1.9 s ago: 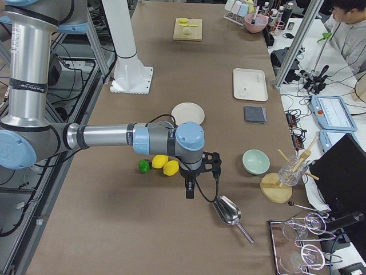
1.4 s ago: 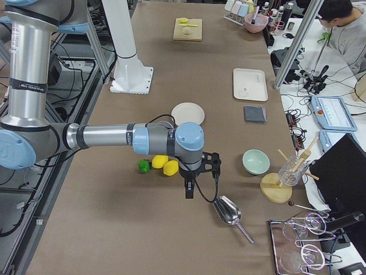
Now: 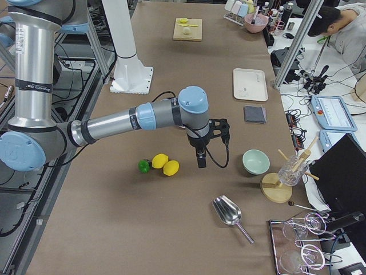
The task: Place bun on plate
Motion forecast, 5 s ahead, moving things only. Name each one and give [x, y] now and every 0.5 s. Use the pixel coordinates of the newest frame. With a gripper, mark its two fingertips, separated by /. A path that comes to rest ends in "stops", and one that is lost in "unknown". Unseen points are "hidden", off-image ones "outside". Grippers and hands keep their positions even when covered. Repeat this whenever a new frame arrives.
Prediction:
round cream plate: hidden [188, 115] [188, 115] [188, 115] [189, 113] [191, 103] [193, 94] [192, 82] [191, 75] stops
left gripper: [202, 167]/[202, 164] [201, 156]/[201, 153] [194, 145]/[194, 142] [187, 134]/[187, 130] [183, 125]/[183, 122] [184, 114]/[184, 111] [185, 104]/[185, 101] [184, 90]/[184, 87] [184, 82]/[184, 78] [191, 85]/[190, 82] [200, 94]/[198, 91]

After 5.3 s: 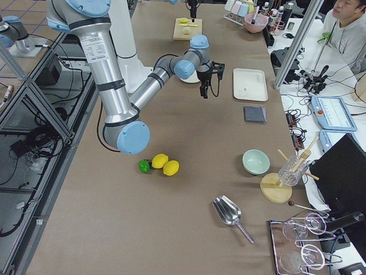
small pale bun: [186, 31] [186, 31] [186, 31] [187, 31] [191, 36] [194, 40] [195, 48] [192, 59] [190, 70] [189, 74] [189, 74]
left gripper: [205, 99]/[202, 96] [212, 118]/[211, 115] [208, 138]/[208, 135] [204, 157]/[204, 154] [197, 170]/[197, 167] [190, 183]/[190, 180] [184, 191]/[184, 188] [178, 196]/[178, 193] [173, 201]/[173, 198] [170, 205]/[170, 202] [169, 208]/[169, 204]
right gripper: [193, 22]/[193, 19] [189, 29]/[189, 26] [188, 31]/[188, 28] [187, 33]/[187, 30] [191, 38]/[191, 34] [195, 42]/[194, 38] [196, 50]/[195, 46] [194, 59]/[193, 55] [192, 69]/[191, 65] [197, 56]/[196, 53] [206, 30]/[205, 27]

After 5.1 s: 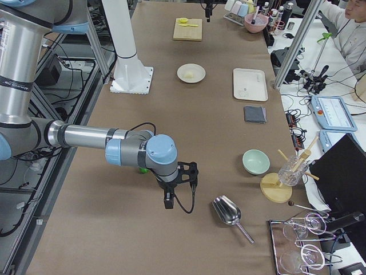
left gripper: [169, 209]/[169, 205] [172, 208]/[172, 205] [176, 207]/[176, 204] [180, 207]/[180, 203] stops

